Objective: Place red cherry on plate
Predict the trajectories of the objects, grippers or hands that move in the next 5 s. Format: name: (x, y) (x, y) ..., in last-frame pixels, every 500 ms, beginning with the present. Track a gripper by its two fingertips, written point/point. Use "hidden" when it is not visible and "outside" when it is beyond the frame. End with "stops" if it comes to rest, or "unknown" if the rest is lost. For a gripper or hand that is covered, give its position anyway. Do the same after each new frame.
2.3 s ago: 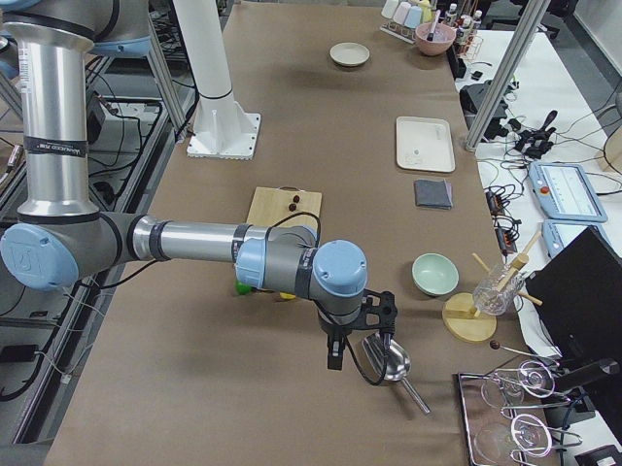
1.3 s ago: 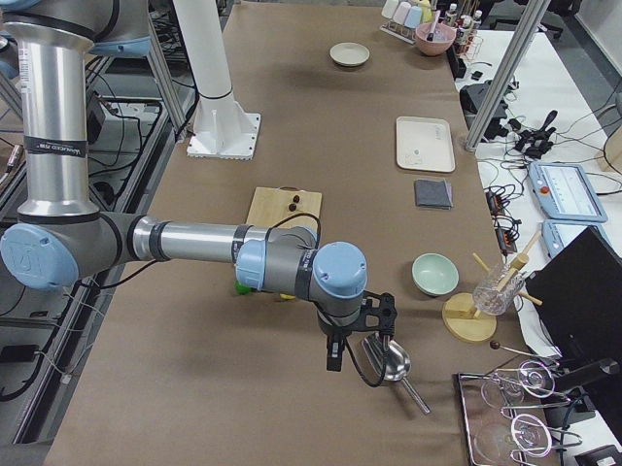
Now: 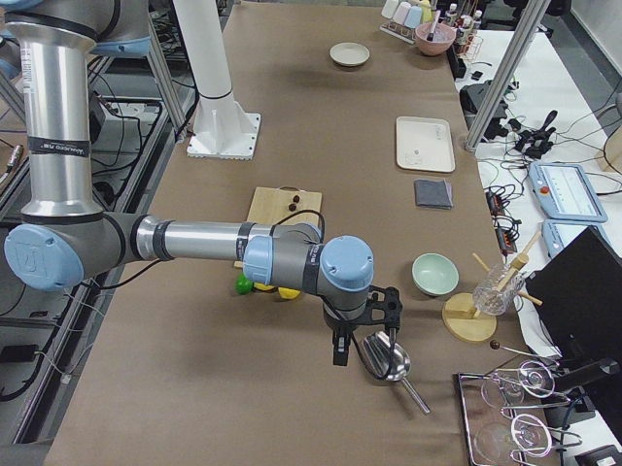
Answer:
round cream plate: (350, 54) (350, 54) (350, 54) (350, 54) (350, 54) (350, 54) (350, 54) (356, 47) (361, 40) (367, 39) (374, 58)
robot's left gripper: outside outside outside outside/(359, 1) (359, 18)/(357, 24) (350, 39)/(348, 45) (347, 44)/(345, 49) (346, 49)/(346, 49) (349, 43)/(349, 44) (364, 28)/(365, 28) (363, 57)/(364, 57)

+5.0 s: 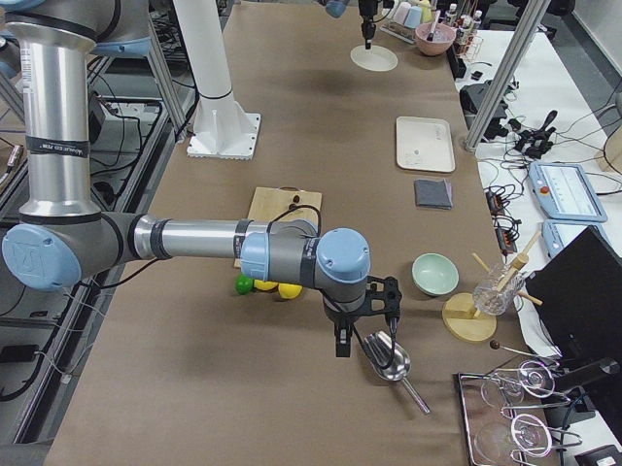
round cream plate: (374, 58) hidden hidden hidden hidden (330, 133) stops
dark red cherry pair: (294, 203) (294, 203) (294, 203) (294, 203) (294, 203) (294, 203) (294, 203) (294, 203) (295, 201) (297, 195) (301, 186)
robot's left gripper: (365, 53)/(365, 53) (341, 99)/(342, 100) (323, 119)/(324, 119) (324, 120)/(326, 122) (345, 98)/(350, 103) (356, 88)/(359, 94) stops
robot's right gripper: (344, 310)/(344, 348) (352, 289)/(354, 326) (369, 208)/(372, 236) (355, 175)/(360, 198) (333, 170)/(336, 192) (313, 176)/(318, 196) (300, 186)/(313, 203) (293, 191)/(306, 207) (294, 199)/(301, 207) (295, 198)/(299, 202) (304, 180)/(307, 184)

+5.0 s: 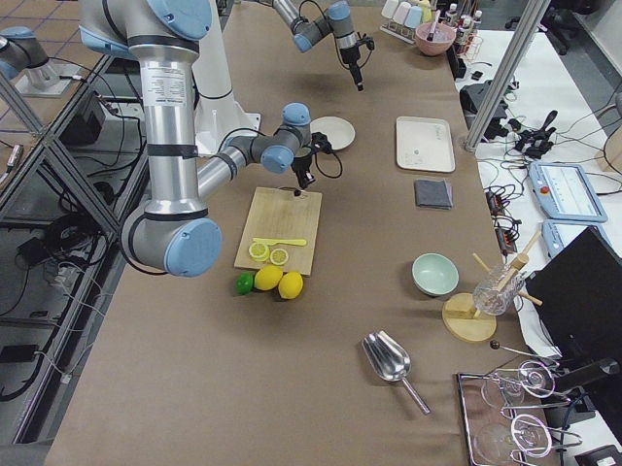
dark red cherry pair: (299, 189) (315, 153) (320, 136) (318, 133) (318, 133) hidden hidden (318, 133) stops
robot's left gripper: (356, 86)/(359, 93) (363, 71)/(365, 79) (363, 37)/(363, 45) (365, 16)/(363, 24) outside/(360, 5) outside stops
robot's right gripper: (303, 183)/(306, 187) (321, 144)/(323, 148) (327, 128)/(329, 131) (323, 124)/(326, 132) (345, 116)/(349, 131) (363, 154)/(369, 171) (367, 221)/(374, 246) (346, 277)/(347, 310) (331, 300)/(330, 336) stops

